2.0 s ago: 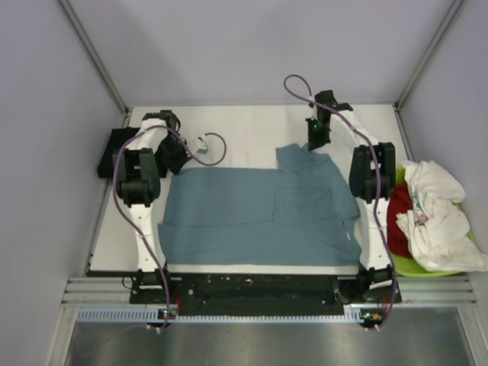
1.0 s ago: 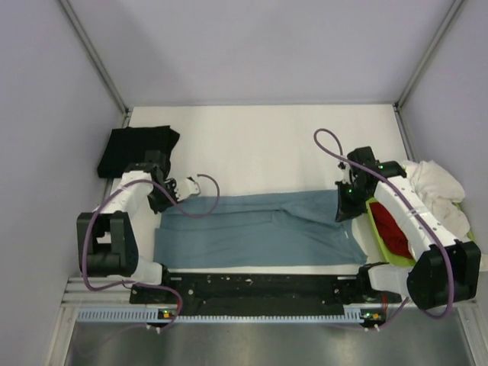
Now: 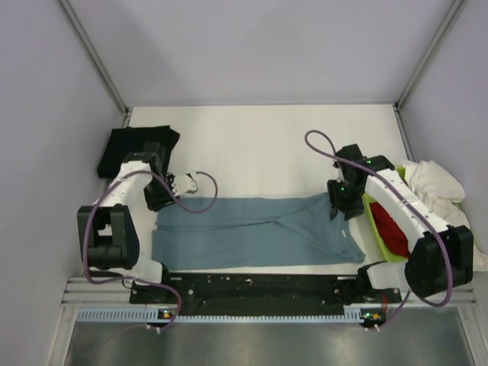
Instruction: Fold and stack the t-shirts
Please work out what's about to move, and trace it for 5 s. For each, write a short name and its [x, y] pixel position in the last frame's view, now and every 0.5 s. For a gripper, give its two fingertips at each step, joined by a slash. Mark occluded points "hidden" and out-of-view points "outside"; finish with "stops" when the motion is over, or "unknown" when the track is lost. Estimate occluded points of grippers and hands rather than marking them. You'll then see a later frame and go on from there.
blue t-shirt: [258, 232] [258, 232] [258, 232] [257, 232] [256, 232] [258, 228] [260, 216] [261, 196] [261, 196] [267, 187] [268, 188]
robot's left gripper: [156, 201]/[158, 211] [162, 200]/[166, 209] [163, 201]/[167, 210] [162, 201]/[167, 209] [162, 201]/[166, 209] [163, 196]/[168, 203] [156, 204]/[161, 210] [164, 197]/[170, 202] [172, 201]/[175, 206] [199, 230]/[200, 237] [208, 222]/[207, 234]
robot's right gripper: [331, 219]/[344, 219] [303, 206]/[313, 205] [304, 212]/[306, 212] [295, 223]/[295, 223] [286, 255]/[290, 253] [317, 205]/[318, 205] [327, 175]/[328, 175] [319, 133]/[320, 133] [331, 170]/[331, 170] [307, 121]/[311, 122] [265, 155]/[273, 140]

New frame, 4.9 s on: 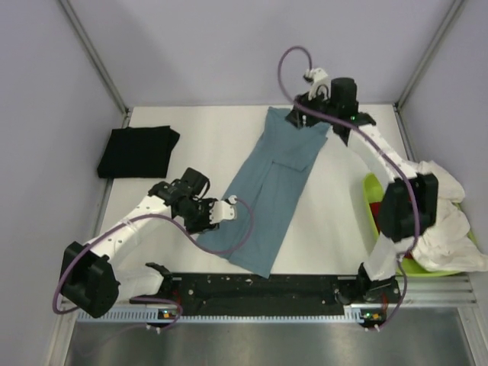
blue t-shirt: [268, 188] [268, 188] [269, 187] [275, 176] [279, 166] [279, 163] [279, 162] [279, 162] [282, 160] stops
robot's left gripper: [204, 221]/[204, 233] [207, 233]/[202, 247] [204, 236]/[200, 246] [210, 221]/[210, 221] [237, 163]/[237, 163] [246, 154]/[246, 154] [243, 126]/[249, 139] [237, 135]/[240, 150] [233, 179]/[229, 193] [231, 189]/[229, 194] [226, 189]/[226, 189]
robot's right gripper: [284, 120]/[296, 113] [270, 270]/[261, 253] [264, 273]/[260, 268] [266, 244]/[265, 244] [290, 184]/[291, 184] [296, 175]/[297, 175] [304, 157]/[309, 151] [284, 180]/[290, 164] [283, 224]/[283, 210] [284, 214]/[284, 213] [287, 215]/[287, 214]

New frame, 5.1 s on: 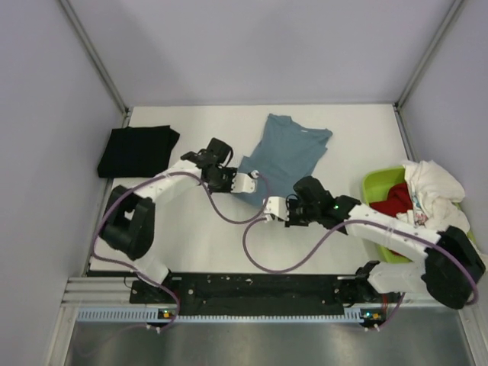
blue t-shirt: [284, 162] [271, 191] [267, 205] [277, 199] [288, 194] [289, 190] [283, 186] [278, 182] stops
robot's left gripper: [224, 189]/[224, 189] [210, 206]/[210, 206] [241, 160]/[241, 160] [259, 154]/[259, 154] [261, 128]/[269, 146] [246, 147]/[253, 158] [237, 181]/[243, 190] [240, 177]/[243, 181] [243, 199]/[245, 202] [231, 160]/[244, 166] [238, 176]/[253, 175]
robot's right gripper: [286, 216]/[286, 215] [287, 235]/[287, 235] [308, 198]/[308, 197] [316, 190]/[316, 190] [328, 197]/[329, 197] [332, 196]/[340, 198] [318, 180]/[320, 181] [311, 165]/[313, 165] [297, 208]/[297, 208] [301, 176]/[309, 178] [301, 179]/[311, 182]

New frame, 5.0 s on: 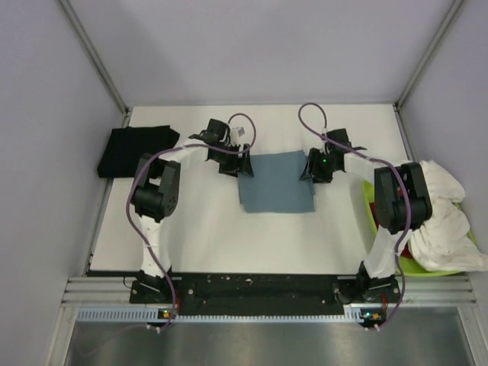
blue t-shirt: [278, 182] [272, 180] [241, 175] [190, 162] [170, 156] [149, 150] [136, 148] [135, 149] [135, 153] stops
robot's left gripper: [239, 176]/[253, 175] [257, 176]/[257, 176] [223, 164]/[223, 164] [166, 141]/[166, 142] [129, 120]/[130, 121] [109, 112]/[121, 126] [136, 122]/[146, 132] [161, 164]/[161, 164] [156, 167]/[170, 181] [175, 181]/[197, 192] [177, 179]/[201, 186]
robot's right gripper: [301, 179]/[310, 182] [295, 177]/[305, 181] [307, 166]/[331, 168] [313, 174]/[338, 174] [314, 174]/[339, 174] [314, 175]/[340, 174] [312, 176]/[338, 174] [310, 178]/[335, 177] [310, 177]/[335, 176] [319, 180]/[345, 180] [326, 181]/[352, 183]

